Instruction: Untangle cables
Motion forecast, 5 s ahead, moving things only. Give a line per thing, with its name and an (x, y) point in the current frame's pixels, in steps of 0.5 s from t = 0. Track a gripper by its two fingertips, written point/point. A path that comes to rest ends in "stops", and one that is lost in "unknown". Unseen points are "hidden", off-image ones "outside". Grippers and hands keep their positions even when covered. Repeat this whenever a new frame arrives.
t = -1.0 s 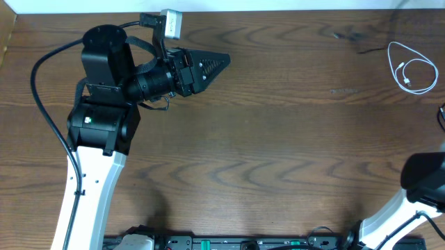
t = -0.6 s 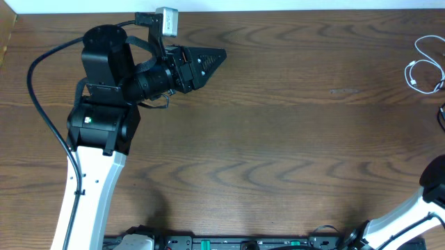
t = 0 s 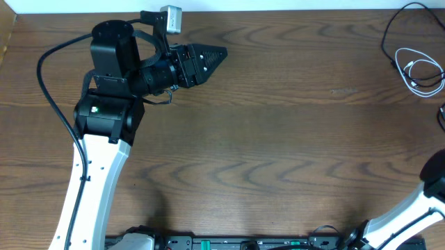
robot's left gripper: (213, 49)/(226, 51) (208, 56)/(231, 58) (208, 56)/(231, 58) (208, 56)/(231, 58) (208, 56)/(231, 58) (208, 56)/(231, 58) (208, 56)/(231, 58) (208, 57)/(231, 58) (178, 86)/(210, 94) (148, 111)/(184, 129) (143, 129)/(180, 141)
robot's right gripper: outside (366, 44)/(406, 50) (361, 88)/(411, 85) (357, 76)/(405, 73) (339, 119)/(382, 112) (321, 144)/(358, 137) stops

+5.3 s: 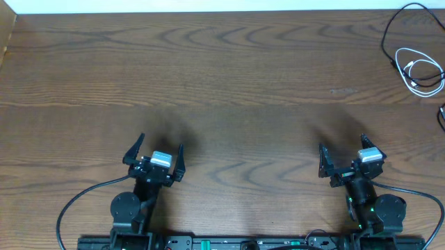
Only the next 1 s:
robot's left gripper: (146, 134)/(182, 146) (140, 136)/(177, 144) (137, 137)/(174, 143)

